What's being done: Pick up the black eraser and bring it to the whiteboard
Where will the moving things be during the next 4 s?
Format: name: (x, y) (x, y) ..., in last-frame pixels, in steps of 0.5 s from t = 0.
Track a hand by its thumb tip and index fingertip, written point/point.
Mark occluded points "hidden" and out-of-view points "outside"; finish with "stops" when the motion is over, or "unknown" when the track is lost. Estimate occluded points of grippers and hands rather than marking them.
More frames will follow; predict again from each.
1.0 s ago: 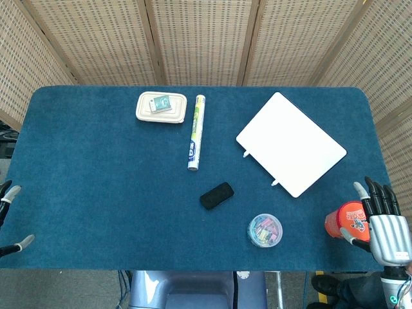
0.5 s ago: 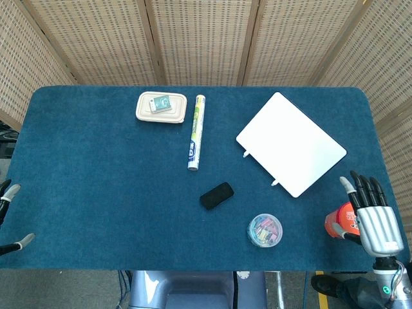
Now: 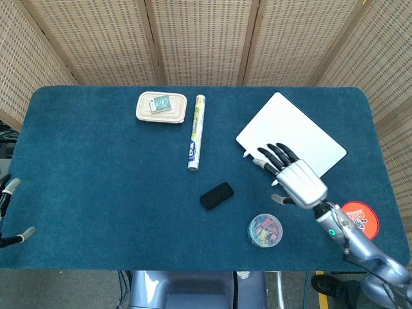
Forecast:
black eraser: (217, 196) (217, 196) (217, 196) (220, 196) (217, 189) (260, 154) (293, 151) (299, 150) (299, 150)
right robot hand: (272, 196)/(254, 161) (229, 205)/(203, 180) (223, 211)/(199, 191) (220, 207)/(202, 193) (217, 199)/(198, 183) (257, 167)/(236, 156) (286, 163)/(267, 152) (286, 164)/(269, 143) (286, 162)/(269, 135)

